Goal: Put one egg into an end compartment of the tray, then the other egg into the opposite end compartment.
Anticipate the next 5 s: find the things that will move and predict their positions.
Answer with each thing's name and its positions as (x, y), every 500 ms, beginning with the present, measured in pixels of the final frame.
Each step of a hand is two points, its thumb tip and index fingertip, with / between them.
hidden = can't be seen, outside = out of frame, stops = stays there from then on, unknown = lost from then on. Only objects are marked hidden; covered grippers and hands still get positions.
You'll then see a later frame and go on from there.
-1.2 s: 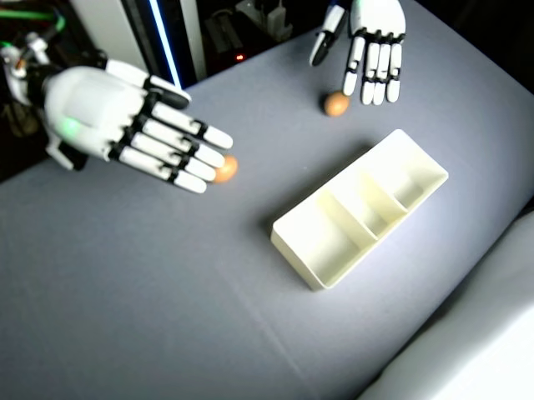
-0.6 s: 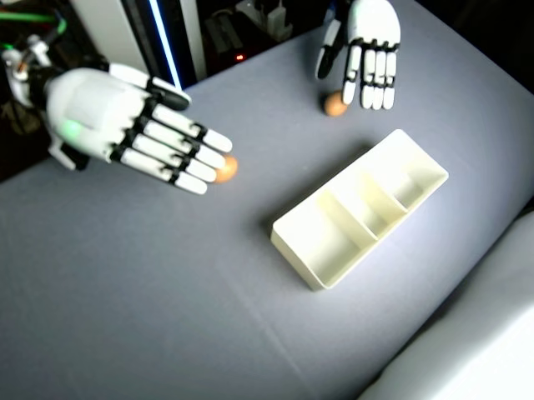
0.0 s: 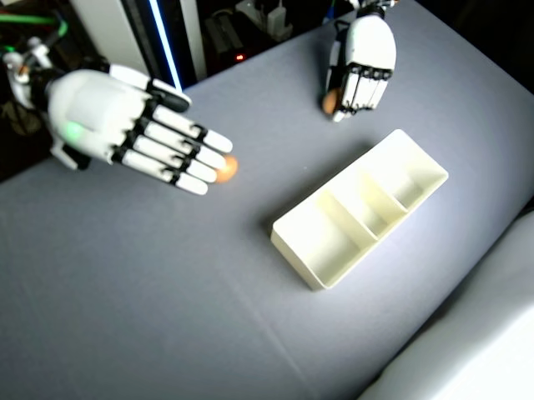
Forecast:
brown egg: (335, 102) (359, 89) (400, 127) (401, 186) (411, 184) stops
brown egg: (224, 168) (224, 168) (224, 168) (224, 168) (224, 168) (224, 168) hidden hidden hidden hidden (307, 251)
left robot hand: (190, 105)/(231, 148) (188, 113)/(229, 153) (187, 118)/(227, 157) (188, 116)/(231, 151) (190, 111)/(238, 142) (201, 136)/(249, 162) (221, 153)/(255, 160) (265, 146)/(302, 148) (314, 176)/(366, 188) (314, 163)/(396, 204) (309, 97)/(389, 142)
right robot hand: (329, 97)/(336, 120) (353, 84)/(366, 109) (386, 118)/(415, 145) (374, 136)/(434, 171) (380, 95)/(426, 115) (367, 66)/(401, 85) (375, 57)/(405, 70) (375, 57)/(406, 70) (372, 59)/(402, 71) (365, 62)/(401, 71) (367, 59)/(407, 67)

